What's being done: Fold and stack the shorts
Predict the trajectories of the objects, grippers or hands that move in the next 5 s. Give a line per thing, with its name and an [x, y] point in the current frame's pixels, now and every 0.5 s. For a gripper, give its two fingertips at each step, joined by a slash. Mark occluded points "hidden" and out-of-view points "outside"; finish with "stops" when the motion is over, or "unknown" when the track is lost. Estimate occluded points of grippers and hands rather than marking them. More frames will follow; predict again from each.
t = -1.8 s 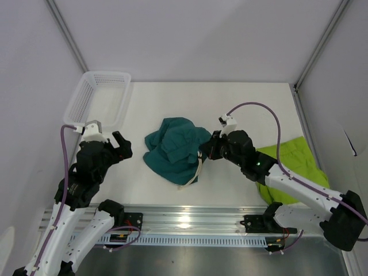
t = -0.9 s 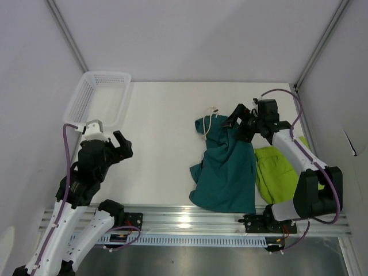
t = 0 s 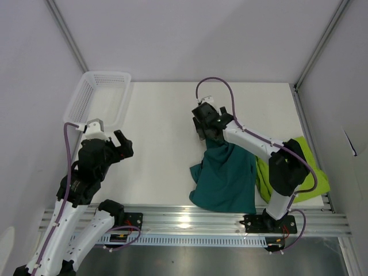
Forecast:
teal shorts: [225, 168] [225, 168] [221, 166] [221, 164] [220, 161] [219, 158] [210, 154] [211, 147] [212, 169] [208, 174] [208, 175]
robot's left gripper: [109, 148]/[130, 142] [109, 148]/[130, 142] [109, 148]/[130, 142] [109, 148]/[130, 142] [109, 148]/[130, 142] [110, 147]/[131, 141] [110, 147]/[130, 141] [122, 146]/[142, 143] [153, 140]/[170, 138] [170, 125]/[186, 122] [176, 126]/[187, 123]
robot's right gripper: [208, 133]/[225, 127] [213, 133]/[220, 129] [203, 127]/[206, 125] [203, 141]/[219, 132] [214, 135]/[226, 128] [222, 124]/[222, 124] [213, 114]/[213, 114] [218, 109]/[218, 109] [210, 137]/[210, 137] [203, 141]/[203, 141] [202, 140]/[202, 140]

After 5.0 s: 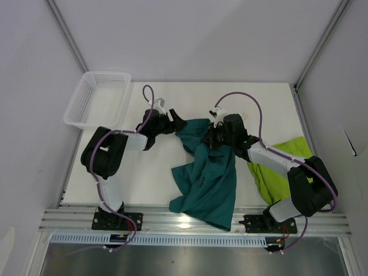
teal shorts: [208, 175] [208, 176] [206, 175] [204, 173] [204, 169] [202, 163] [202, 163] [202, 164] [202, 164] [202, 164] [201, 162]
robot's left gripper: [176, 126]/[187, 123] [185, 127]/[185, 127] [181, 122]/[181, 122] [185, 125]/[185, 125] [180, 123]/[180, 123] [172, 118]/[172, 118] [172, 120]/[172, 120] [174, 122]/[174, 122] [174, 122]/[174, 122] [174, 122]/[174, 122] [176, 111]/[176, 111]
robot's right gripper: [202, 140]/[202, 140] [197, 142]/[207, 138] [203, 137]/[216, 135] [193, 142]/[204, 137] [209, 135]/[209, 135] [221, 132]/[235, 134] [206, 134]/[218, 131] [199, 129]/[212, 124] [196, 124]/[206, 118] [197, 130]/[205, 126] [199, 142]/[205, 140]

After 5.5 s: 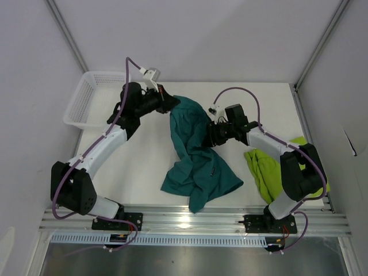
teal shorts: [197, 156] [188, 161] [179, 165] [188, 142] [193, 147] stops
robot's left gripper: [179, 100]/[179, 100] [182, 83]/[182, 83] [196, 104]/[196, 104] [172, 92]/[189, 94] [153, 128]/[169, 127] [133, 140]/[147, 132] [134, 141]/[143, 133] [139, 139]/[145, 132] [143, 136]/[147, 130] [150, 130]/[150, 130] [151, 125]/[151, 125]
robot's right gripper: [202, 145]/[207, 143] [201, 146]/[201, 146] [202, 108]/[202, 108] [213, 93]/[213, 93] [221, 120]/[221, 120] [232, 149]/[232, 149] [234, 150]/[234, 150] [234, 149]/[234, 149] [234, 149]/[234, 149] [234, 148]/[234, 148] [236, 146]/[236, 146]

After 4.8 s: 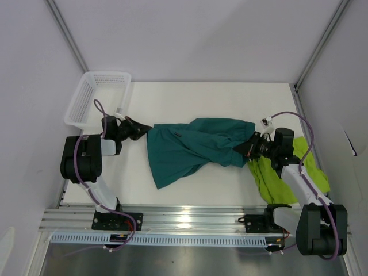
teal shorts: [195, 147] [194, 132] [189, 121] [181, 130] [178, 144] [184, 156] [188, 155] [191, 153] stops
robot's left gripper: [151, 127]/[151, 127] [141, 105]/[141, 105] [107, 92]/[107, 92] [98, 89]/[98, 89] [103, 96]/[103, 96] [113, 120]/[116, 120] [128, 148]/[140, 141] [131, 154]/[141, 144] [134, 151]/[142, 143] [140, 151]/[145, 146] [142, 154]/[147, 147]
robot's right gripper: [234, 148]/[234, 148] [240, 114]/[240, 114] [238, 103]/[238, 103] [247, 96]/[247, 96] [227, 129]/[227, 129] [221, 145]/[221, 145] [237, 142]/[237, 142] [242, 144]/[242, 144] stops

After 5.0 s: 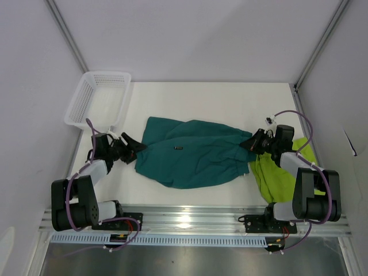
teal shorts: [192, 153] [192, 153] [192, 153] [192, 153] [191, 152] [190, 149] [184, 133] [184, 132] [177, 125] [180, 139] [179, 153]
robot's left gripper: [141, 154]/[147, 146] [142, 153]/[147, 146] [144, 152]/[147, 146] [146, 145]/[146, 145] [140, 140]/[140, 140] [137, 136]/[137, 136] [115, 106]/[115, 106] [99, 101]/[99, 101] [85, 89]/[85, 89] [88, 89]/[88, 89] [76, 70]/[76, 70]
robot's right gripper: [241, 144]/[241, 144] [240, 144]/[240, 144] [240, 144]/[240, 144] [236, 143]/[239, 145] [237, 145]/[239, 146] [239, 140]/[239, 140] [250, 114]/[250, 114] [255, 110]/[255, 110] [260, 110]/[260, 110] [273, 134]/[273, 134] [265, 111]/[265, 111]

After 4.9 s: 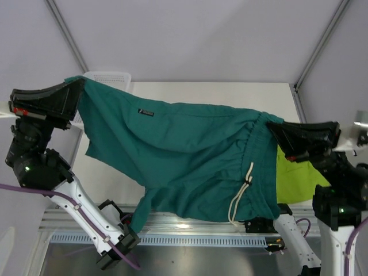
teal shorts: [186, 160] [182, 146] [192, 142] [195, 150] [178, 187] [193, 177] [198, 158] [194, 148] [191, 135] stops
robot's left gripper: [80, 74]/[80, 74] [94, 72]/[94, 72] [126, 86]/[126, 86] [94, 114]/[94, 114] [36, 154]/[36, 154] [125, 97]/[125, 97] [137, 119]/[137, 119] [141, 93]/[141, 93] [132, 88]/[142, 76] [141, 126]/[154, 117] [145, 148]/[158, 140]
robot's right gripper: [268, 117]/[268, 117] [262, 108]/[262, 108] [259, 111]/[259, 111] [262, 121]/[262, 121] [296, 161]/[296, 161] [239, 105]/[239, 105] [240, 111]/[240, 111] [237, 91]/[237, 91] [242, 80]/[251, 90] [238, 126]/[249, 132] [245, 143]/[258, 151]

